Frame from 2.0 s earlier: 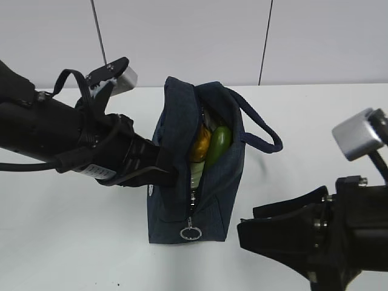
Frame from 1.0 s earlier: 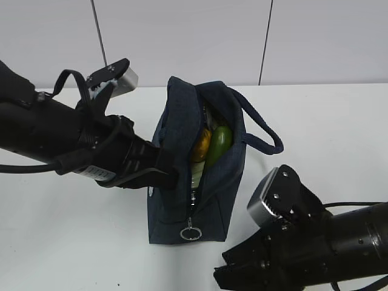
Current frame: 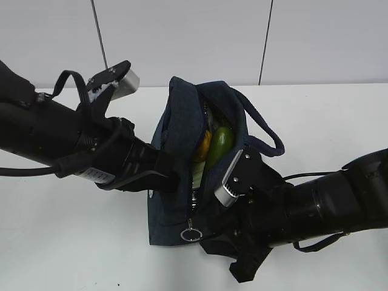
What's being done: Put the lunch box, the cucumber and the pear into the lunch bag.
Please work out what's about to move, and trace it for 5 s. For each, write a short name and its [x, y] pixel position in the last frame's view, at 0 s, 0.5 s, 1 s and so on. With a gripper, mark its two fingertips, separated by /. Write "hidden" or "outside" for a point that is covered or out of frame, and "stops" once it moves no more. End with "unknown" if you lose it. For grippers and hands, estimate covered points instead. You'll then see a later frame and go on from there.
dark blue lunch bag: [197, 162] [197, 162] [197, 162] [196, 162] [193, 161] [193, 160] [192, 158] [190, 159] stops
robot's left gripper: [177, 185]/[177, 185] [177, 185]/[177, 185] [177, 185]/[177, 185] [176, 184]/[177, 184] [174, 185]/[175, 185] [163, 190]/[177, 194] [165, 194]/[179, 197] [173, 203]/[174, 203] [171, 204]/[171, 204] stops
robot's right gripper: [202, 247]/[208, 233] [191, 247]/[197, 233] [188, 243]/[191, 235] [185, 250]/[185, 249] [185, 235]/[186, 234] [193, 207]/[193, 207] [190, 182]/[190, 182] [189, 168]/[189, 168] [193, 123]/[193, 123] [189, 81]/[190, 81] [193, 64]/[193, 63]

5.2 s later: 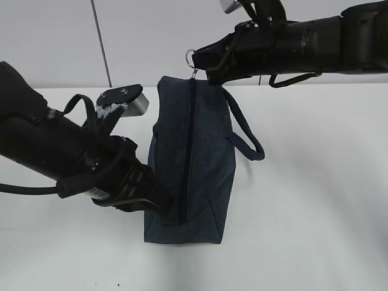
dark blue lunch bag: [190, 160] [189, 163] [189, 165] [186, 164] [184, 164] [185, 165] [182, 165] [176, 161] [171, 152] [170, 148] [168, 153]
robot's left gripper: [170, 207]/[170, 208] [167, 215]/[167, 215] [167, 219]/[167, 219] [147, 202]/[157, 204] [139, 142]/[155, 137] [150, 84]/[166, 77] [164, 99]/[166, 98] [163, 91]/[165, 91] [173, 70]/[175, 70] [177, 69]/[178, 69] [171, 82]/[174, 81]
robot's right gripper: [197, 59]/[197, 59] [189, 66]/[189, 66] [191, 70]/[192, 70] [190, 73]/[190, 73] [190, 73]/[190, 73] [190, 73]/[190, 73] [190, 73]/[190, 73] [203, 67]/[204, 67] [212, 79]/[212, 79] [212, 79]/[213, 79] [215, 84]/[225, 82]

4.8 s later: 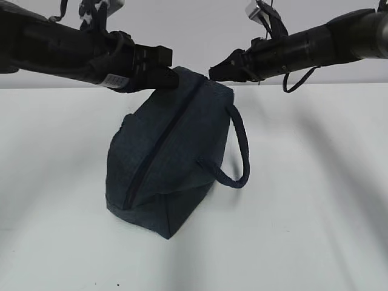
dark blue lunch bag: [169, 152] [165, 154] [160, 152] stops
robot's left gripper: [178, 83]/[179, 82] [168, 73]/[185, 68] [151, 27]/[171, 27] [116, 51]/[137, 56] [20, 91]/[47, 101] outside outside outside stops
robot's right gripper: [212, 75]/[220, 75] [230, 81]/[241, 77] [265, 78]/[280, 73] [309, 84]/[329, 80] [320, 59]/[342, 56] outside outside stops

